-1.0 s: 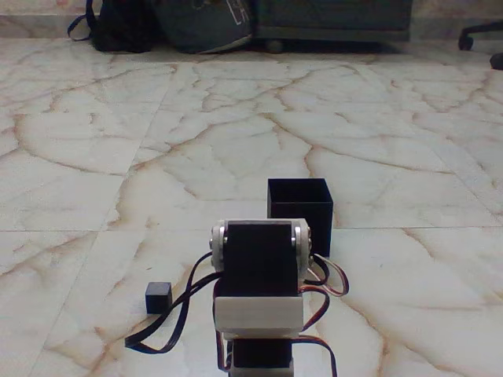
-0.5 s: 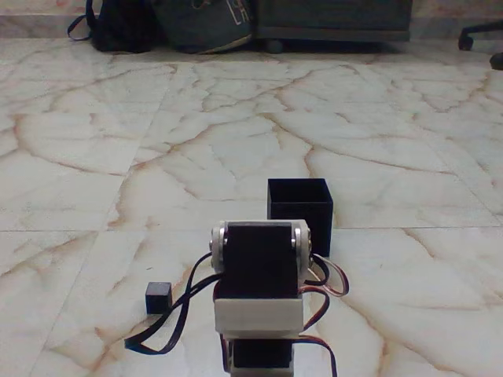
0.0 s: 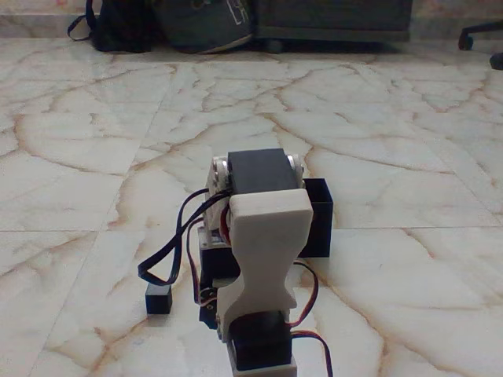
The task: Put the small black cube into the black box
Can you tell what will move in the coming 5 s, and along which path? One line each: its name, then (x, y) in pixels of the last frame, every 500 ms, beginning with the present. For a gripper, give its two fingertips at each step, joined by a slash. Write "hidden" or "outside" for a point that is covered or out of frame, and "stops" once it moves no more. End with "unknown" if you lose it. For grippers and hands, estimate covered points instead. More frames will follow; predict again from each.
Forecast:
small black cube: (159, 298) (159, 298) (165, 288) (172, 279) (177, 271) hidden hidden hidden hidden hidden hidden
gripper: (242, 343)/(237, 343) (164, 292)/(154, 292) (167, 310)/(158, 308) (168, 318)/(163, 317) (193, 275)/(189, 274) (267, 189)/(264, 189) (303, 171)/(300, 171) (300, 166)/(293, 166) (283, 179)/(276, 179) (277, 204)/(270, 204) (275, 249)/(268, 248)

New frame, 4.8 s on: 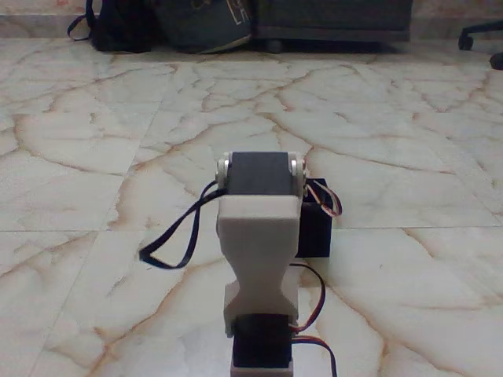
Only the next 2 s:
gripper: (275, 228)/(268, 228) (278, 282)/(271, 281) outside outside outside

